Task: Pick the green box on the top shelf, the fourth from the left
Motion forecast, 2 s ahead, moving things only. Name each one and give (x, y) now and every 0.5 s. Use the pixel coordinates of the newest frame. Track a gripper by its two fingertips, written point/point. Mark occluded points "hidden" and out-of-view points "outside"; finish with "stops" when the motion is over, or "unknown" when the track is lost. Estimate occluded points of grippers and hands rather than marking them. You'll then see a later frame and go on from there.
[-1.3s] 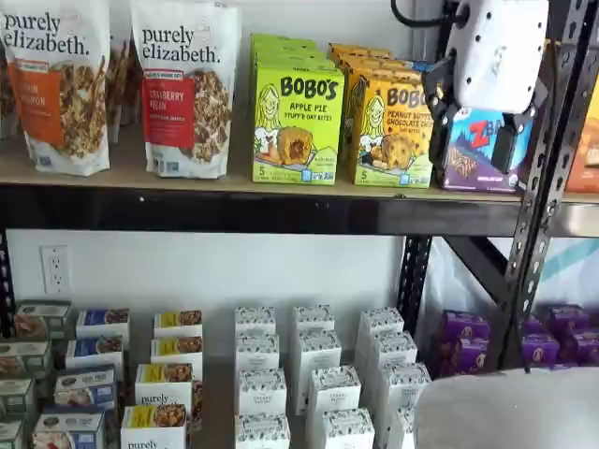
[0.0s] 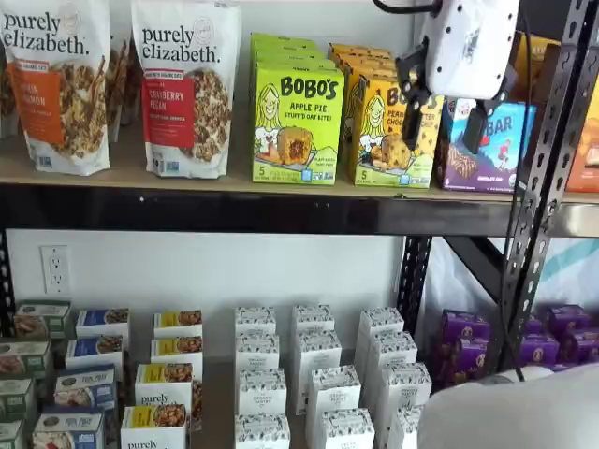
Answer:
robot gripper: (411, 150)/(473, 153) (385, 125)/(446, 132) (359, 101)/(419, 110) (332, 84)/(390, 94) (314, 71)/(370, 80)

